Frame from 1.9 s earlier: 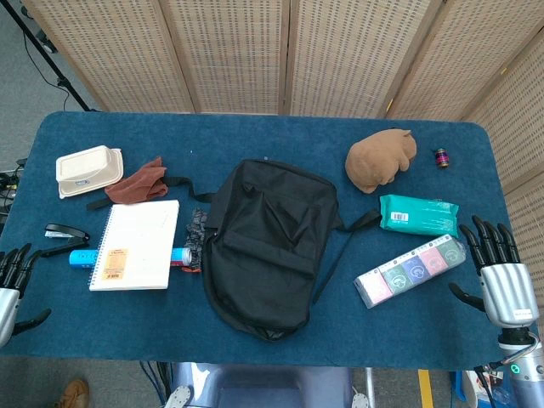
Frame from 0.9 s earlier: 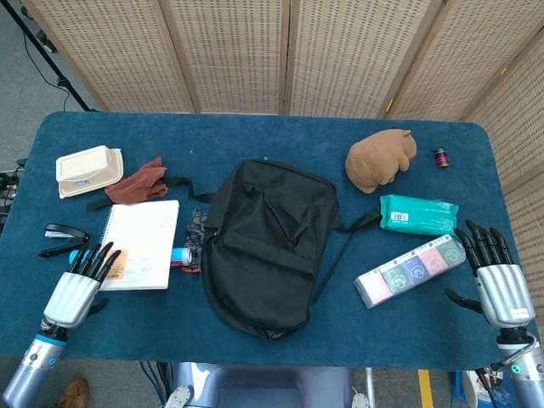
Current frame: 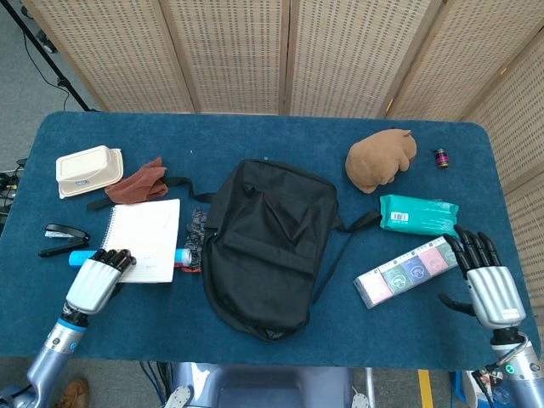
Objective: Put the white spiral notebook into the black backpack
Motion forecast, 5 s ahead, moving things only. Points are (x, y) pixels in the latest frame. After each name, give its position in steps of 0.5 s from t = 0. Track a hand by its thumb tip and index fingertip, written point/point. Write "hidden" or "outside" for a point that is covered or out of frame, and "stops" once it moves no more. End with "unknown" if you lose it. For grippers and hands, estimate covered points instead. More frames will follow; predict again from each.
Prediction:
white spiral notebook: (140, 241) (137, 230) (136, 224) (136, 225) (135, 226) (134, 227) (133, 228) (130, 226) (124, 222) (144, 236) (190, 268)
left robot hand: (126, 274)/(134, 259) (116, 252)/(122, 239) (116, 231)/(121, 218) (116, 227)/(121, 215) (112, 229)/(117, 217) (109, 230)/(114, 218) (108, 231)/(113, 219) (103, 230)/(107, 217) (94, 224)/(97, 211) (106, 244)/(112, 232) (154, 282)/(162, 270)
right robot hand: (439, 295)/(444, 235) (405, 316)/(388, 259) (361, 330)/(332, 285) (319, 340)/(287, 299) (298, 337)/(269, 298) (288, 327)/(263, 293) (284, 313)/(265, 287) (283, 296)/(270, 278) (286, 275)/(276, 259) (293, 252)/(285, 234) (295, 244)/(286, 225)

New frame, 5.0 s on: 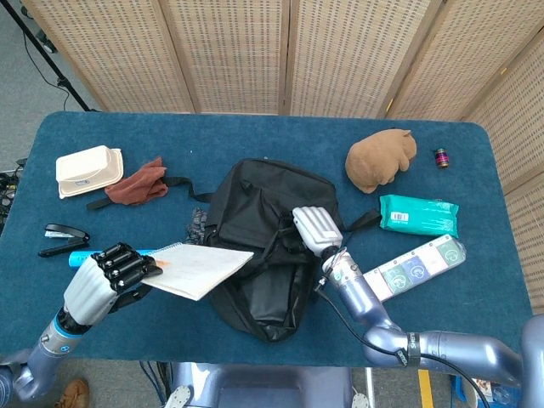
white spiral notebook: (190, 268) (182, 277) (186, 294) (227, 303) (241, 298) (253, 287) (256, 282) (259, 276) (261, 267) (264, 250) (264, 245)
left robot hand: (154, 282)/(162, 270) (139, 296)/(147, 282) (139, 310)/(149, 294) (189, 314)/(200, 304) (217, 308)/(229, 299) (231, 309)/(242, 305) (242, 306)/(253, 301) (251, 301)/(262, 296) (259, 292)/(269, 287) (261, 272)/(270, 264) (263, 266)/(272, 257)
right robot hand: (295, 244)/(286, 225) (299, 233)/(290, 215) (302, 232)/(293, 214) (301, 233)/(292, 215) (302, 235)/(292, 217) (299, 237)/(290, 219) (298, 238)/(289, 221) (299, 239)/(290, 222) (303, 241)/(294, 224) (303, 247)/(294, 229) (302, 252)/(293, 233)

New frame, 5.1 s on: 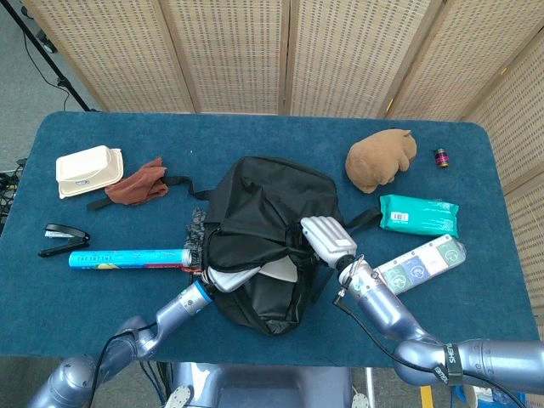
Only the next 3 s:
left robot hand: (264, 264)/(272, 255) (258, 270)/(266, 252) (234, 287)/(247, 251) (185, 288)/(203, 237) (143, 268)/(151, 211) (112, 261)/(104, 200) (66, 276)/(32, 214)
right robot hand: (302, 252)/(292, 234) (309, 246)/(300, 227) (317, 241)/(308, 223) (316, 252)/(306, 233) (310, 286)/(294, 257) (318, 317)/(292, 255) (387, 280)/(378, 223)

